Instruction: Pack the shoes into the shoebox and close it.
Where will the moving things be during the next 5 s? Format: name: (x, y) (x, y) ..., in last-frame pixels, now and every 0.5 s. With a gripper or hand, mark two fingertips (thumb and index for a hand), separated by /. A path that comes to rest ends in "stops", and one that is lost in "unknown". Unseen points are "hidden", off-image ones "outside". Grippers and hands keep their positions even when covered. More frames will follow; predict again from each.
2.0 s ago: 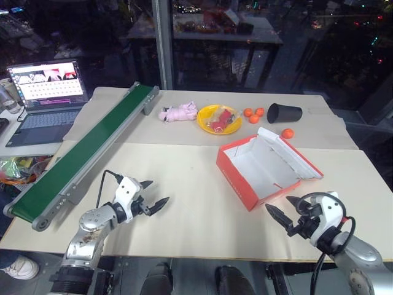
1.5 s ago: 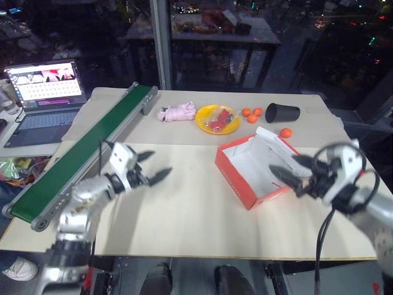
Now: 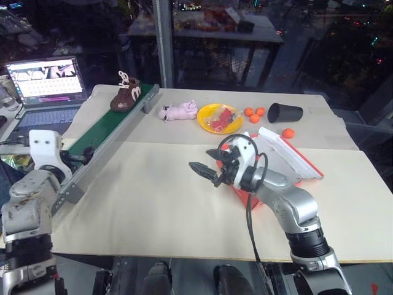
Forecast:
brown shoe with pink laces: (126, 95) (111, 109) (93, 127) (83, 139) (104, 135) (161, 115) (217, 96) (236, 107) (248, 133) (260, 159) (258, 164)
left gripper: (65, 146)/(93, 148) (54, 138)/(83, 140) (59, 132)/(87, 136) (66, 136)/(84, 142) (95, 130)/(107, 135) (151, 112)/(162, 116) (207, 94)/(217, 98) (209, 95)/(222, 99) (195, 102)/(211, 108) (180, 109)/(200, 117) (167, 115)/(189, 123)
right gripper: (189, 163)/(206, 151) (187, 165)/(204, 151) (190, 165)/(207, 151) (192, 164)/(209, 150) (199, 151)/(215, 139) (215, 118)/(227, 111) (231, 86)/(238, 83) (241, 96)/(247, 92) (250, 123)/(255, 117) (259, 149)/(262, 142) (246, 151)/(250, 138)

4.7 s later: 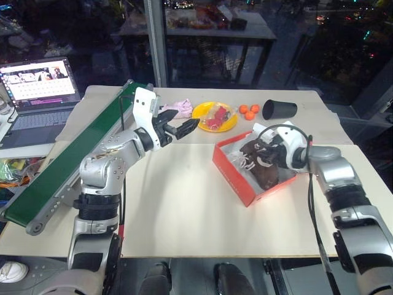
brown shoe with pink laces: hidden hidden (48, 43) (100, 59) (108, 82) (117, 104) (99, 121) (104, 128) (146, 118) (188, 108) (221, 105)
left gripper: (179, 111)/(200, 119) (158, 117)/(181, 125) (138, 124)/(161, 131) (107, 138)/(131, 142) (82, 143)/(107, 147) (57, 148)/(84, 151) (58, 150)/(82, 155) (75, 147)/(97, 152) (121, 136)/(141, 142) (166, 124)/(185, 131) (197, 122)/(216, 129)
right gripper: (257, 152)/(257, 141) (239, 151)/(245, 136) (221, 149)/(232, 132) (202, 155)/(216, 137) (192, 160)/(205, 141) (181, 165)/(195, 146) (190, 157)/(207, 142) (200, 145)/(215, 134) (212, 120)/(224, 116) (225, 94)/(232, 97) (231, 89)/(238, 90)
human hand: outside outside (29, 31)/(47, 30) (82, 39)/(96, 37) outside outside outside outside outside outside outside

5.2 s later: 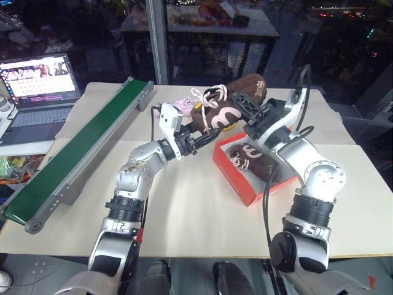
brown shoe with pink laces: (255, 162) (255, 162) (255, 164) (249, 167) (242, 170) (246, 168) (251, 166) (254, 165) (245, 163) (232, 161) (229, 160)
brown shoe with pink laces: (228, 104) (279, 93) (268, 167) (256, 174) (244, 180) (245, 179) (247, 179) (248, 178) (240, 175) (220, 169) (216, 168)
red shoebox with hinged lid: (264, 168) (264, 168) (264, 168) (259, 171) (253, 174) (255, 172) (258, 170) (260, 170) (252, 167) (243, 163) (240, 162)
left gripper: (204, 120)/(223, 128) (165, 132)/(184, 140) (168, 142)/(187, 151) (168, 145)/(188, 154) (168, 149)/(188, 158) (184, 152)/(200, 166) (201, 156)/(212, 175) (203, 156)/(212, 177) stops
right gripper: (233, 93)/(240, 91) (278, 88)/(285, 84) (266, 162)/(272, 154) (245, 170)/(251, 163) (225, 179)/(231, 172) (259, 184)/(266, 177) (302, 191)/(310, 185) (294, 192)/(301, 186) (276, 184)/(282, 179) (260, 192)/(266, 187) (265, 188)/(271, 182)

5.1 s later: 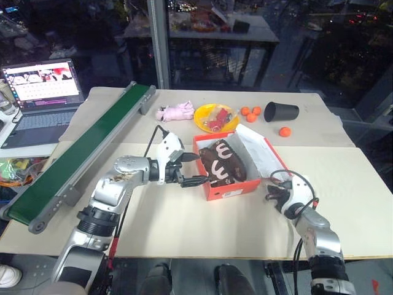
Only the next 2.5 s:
red shoebox with hinged lid: (239, 162) (247, 149) (227, 162) stops
left gripper: (200, 157)/(209, 178) (184, 157)/(194, 178) (166, 154)/(177, 175) (169, 154)/(180, 175) (165, 150)/(180, 167) (160, 146)/(179, 159)
right gripper: (267, 186)/(273, 181) (286, 159)/(293, 153) (243, 151)/(247, 149) (212, 161)/(218, 158) (242, 173)/(258, 169) (275, 182)/(301, 179)

